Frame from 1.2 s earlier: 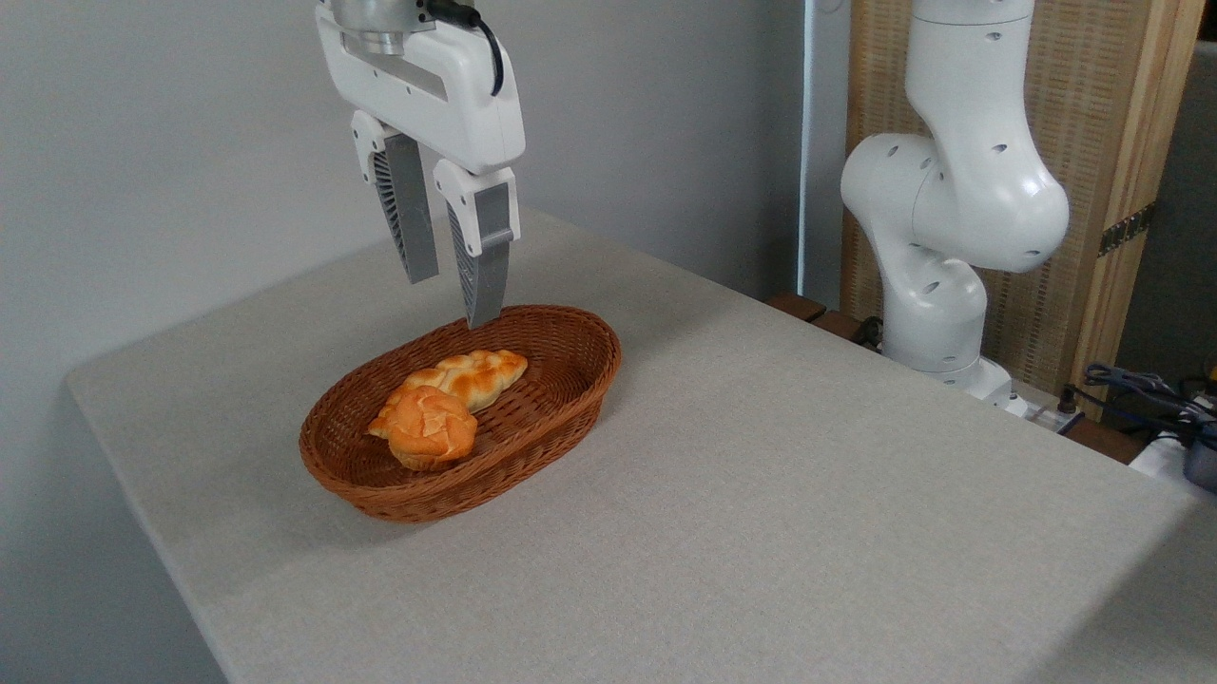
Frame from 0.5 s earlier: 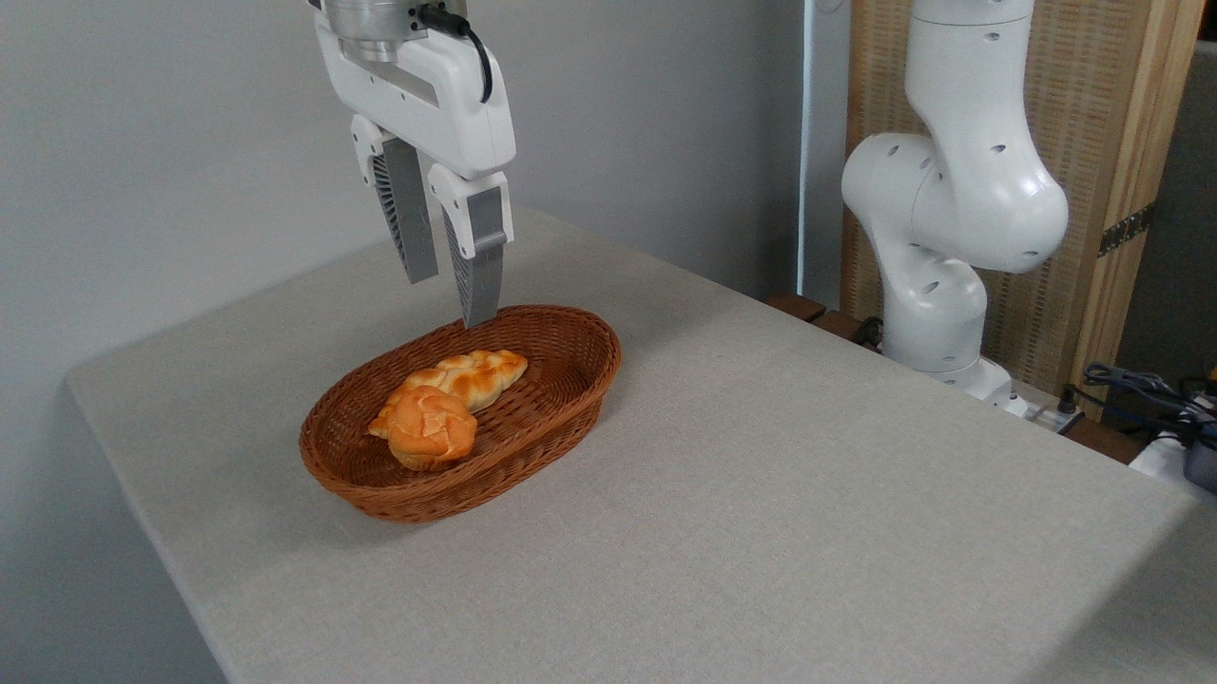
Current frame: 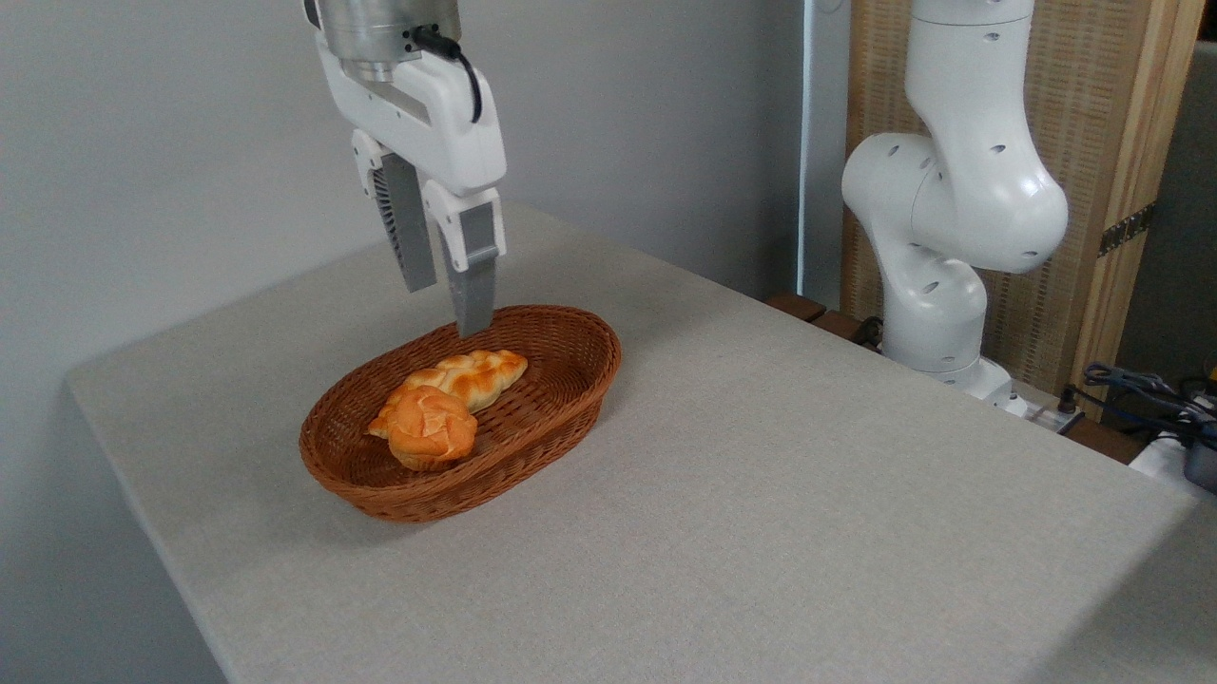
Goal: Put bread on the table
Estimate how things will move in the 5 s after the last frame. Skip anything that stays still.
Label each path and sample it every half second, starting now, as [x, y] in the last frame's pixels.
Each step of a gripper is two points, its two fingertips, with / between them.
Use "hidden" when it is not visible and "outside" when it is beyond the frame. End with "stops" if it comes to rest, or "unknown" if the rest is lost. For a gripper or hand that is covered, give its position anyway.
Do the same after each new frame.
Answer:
round orange bread roll: [432, 429] [432, 429] [432, 429] [431, 429] [430, 429] [426, 393] [467, 447] [503, 533] [515, 589] stops
robot gripper: [420, 287]/[474, 332] [399, 356]/[433, 404] [410, 403]/[436, 445] [415, 410]/[435, 443] [419, 412]/[431, 436] [418, 374]/[429, 392] [456, 418]/[471, 437] [490, 503]/[509, 522] [502, 564]/[523, 585] [413, 481]/[470, 534] [396, 279]/[456, 331]

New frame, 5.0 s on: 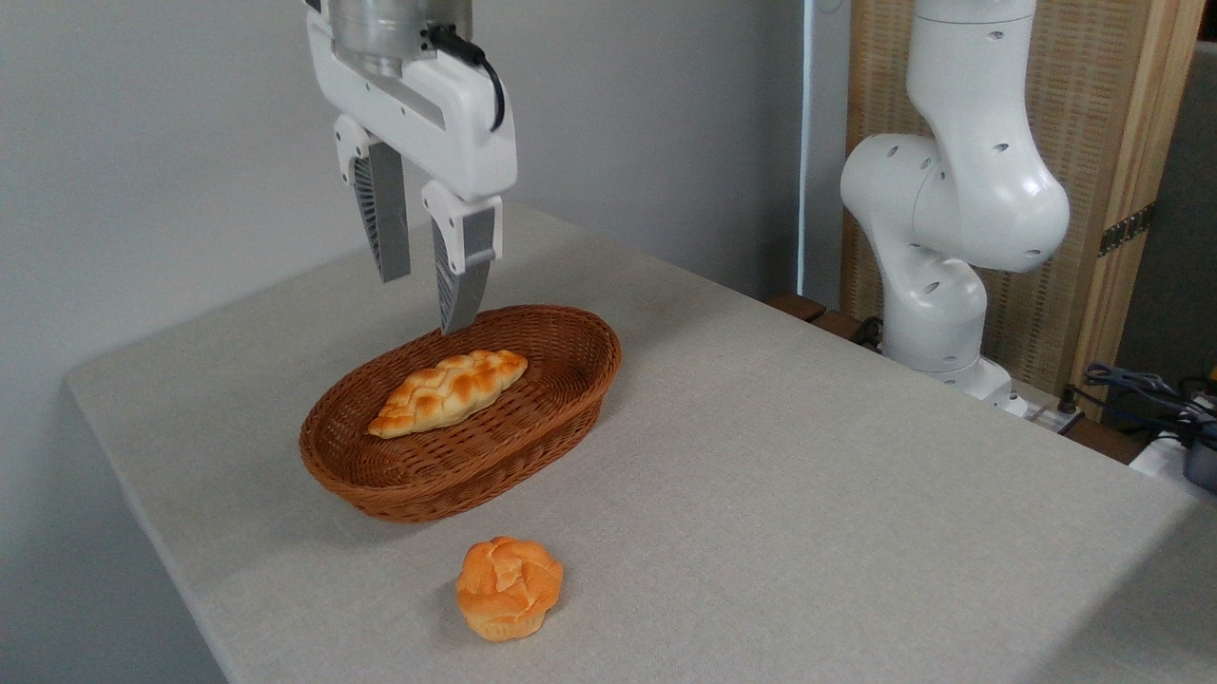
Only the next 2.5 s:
robot gripper: [396, 279]/[456, 331] [401, 274]/[460, 325] [415, 295]/[472, 336] [426, 295]/[487, 334] [456, 298]/[521, 340] [458, 300]/[523, 342]

